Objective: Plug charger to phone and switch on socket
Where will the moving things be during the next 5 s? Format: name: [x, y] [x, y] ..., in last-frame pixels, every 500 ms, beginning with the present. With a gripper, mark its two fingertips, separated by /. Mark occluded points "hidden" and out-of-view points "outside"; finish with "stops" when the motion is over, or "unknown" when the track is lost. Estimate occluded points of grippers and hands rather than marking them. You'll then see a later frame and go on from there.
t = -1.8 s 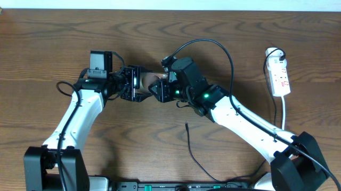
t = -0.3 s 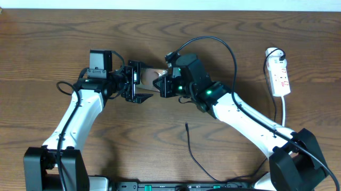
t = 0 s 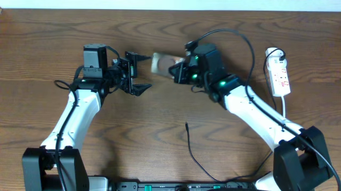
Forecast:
Galaxy smartphone: [174, 67] [189, 58] [178, 34] [162, 34] [153, 39] [151, 42] [150, 42] [149, 42] [149, 42] [147, 41] [133, 41]
robot's left gripper: [150, 82]/[149, 57] [142, 72]/[143, 49] [132, 46]/[133, 27] [134, 39]/[131, 19] [134, 36]/[131, 17] [136, 35]/[134, 20] [136, 30]/[135, 21] [136, 28]/[135, 23] [136, 26]/[135, 26] [136, 26]/[136, 25] [139, 27]/[139, 26]
robot's right gripper: [171, 69]/[171, 69] [187, 58]/[187, 58] [180, 35]/[180, 36] [165, 36]/[165, 36] [157, 41]/[157, 41] [151, 48]/[151, 48] [151, 48]/[151, 48] [149, 48]/[149, 48] [149, 47]/[149, 47] [149, 45]/[150, 51] [147, 37]/[152, 58]

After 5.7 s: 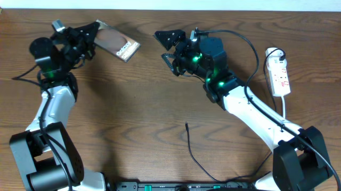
Galaxy smartphone: [115, 41] [111, 53] [113, 63] stops
robot's left gripper: [97, 25]/[97, 24] [103, 34]/[103, 34] [106, 39]/[106, 38] stops
robot's right gripper: [157, 34]/[163, 54] [158, 41]/[170, 49] [170, 49]/[191, 56] [173, 94]/[198, 96] [166, 121]/[192, 120] [170, 128]/[196, 128] [170, 129]/[194, 129] [170, 128]/[193, 129] [172, 131]/[194, 131] [176, 132]/[193, 133] [176, 132]/[191, 132]

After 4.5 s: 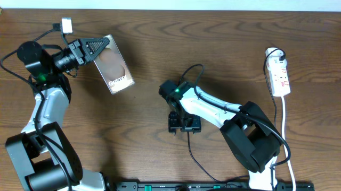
black charger cable: [258, 170] [258, 170] [257, 170] [257, 170] [253, 167] [248, 163] [234, 154] [232, 150] [230, 145] [227, 141] [225, 137]
robot's right gripper: [176, 132]/[193, 133] [176, 132]/[191, 132] [181, 131]/[188, 131] [183, 130]/[186, 130] [185, 130]/[185, 130] [167, 128]/[167, 128] [140, 129]/[140, 129] [135, 122]/[135, 122] [135, 116]/[135, 116] [129, 108]/[129, 108] [126, 104]/[126, 104]

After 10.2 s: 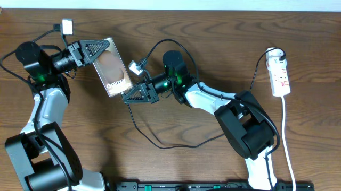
Galaxy smartphone: [111, 67] [111, 66] [110, 65] [111, 64] [111, 64] [112, 67] [107, 69] [101, 73] [104, 85] [106, 91] [108, 95]
black charger cable: [222, 135] [222, 134] [222, 133] [221, 133] [221, 133] [221, 132] [219, 132] [216, 133] [218, 138] [219, 140] [220, 142]
robot's left gripper: [108, 43]/[108, 43] [107, 42]/[107, 42] [107, 41]/[107, 41] [108, 40]/[108, 40] [108, 40]/[108, 40] [113, 45]/[113, 45] [108, 44]/[108, 44] [90, 49]/[90, 49] [96, 65]/[96, 64] [103, 80]/[103, 79] [103, 85]/[103, 85]
robot's right gripper: [124, 99]/[124, 99] [124, 98]/[124, 98] [123, 96]/[123, 96] [123, 95]/[123, 95] [123, 94]/[123, 94] [123, 90]/[124, 81] [124, 87]/[126, 79] [136, 72]/[139, 68] stops

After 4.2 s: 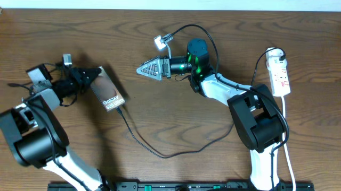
Galaxy smartphone: [106, 89] [107, 93] [108, 97] [109, 100] [109, 104] [109, 107] [109, 107] [112, 108] [117, 108] stops
black charger cable: [218, 140] [219, 141] [220, 142] [221, 144] [221, 145] [222, 147] [222, 148] [222, 149] [224, 152] stops
robot's left gripper: [100, 72]/[100, 71] [103, 81]/[103, 81] [103, 86]/[103, 85] [102, 87]/[104, 81] [102, 90]/[104, 76] [101, 97]/[105, 80] [100, 100]/[104, 82] [100, 103]/[105, 85] [99, 110]/[105, 90] [92, 115]/[101, 96] [75, 95]/[89, 80]
robot's right gripper: [138, 70]/[140, 67] [138, 70]/[140, 67] [138, 70]/[140, 67] [138, 70]/[140, 67] [138, 71]/[140, 67] [138, 71]/[140, 67] [138, 71]/[140, 68] [138, 71]/[140, 68] [138, 71]/[140, 68] [138, 71]/[141, 68] [156, 50]/[161, 55]

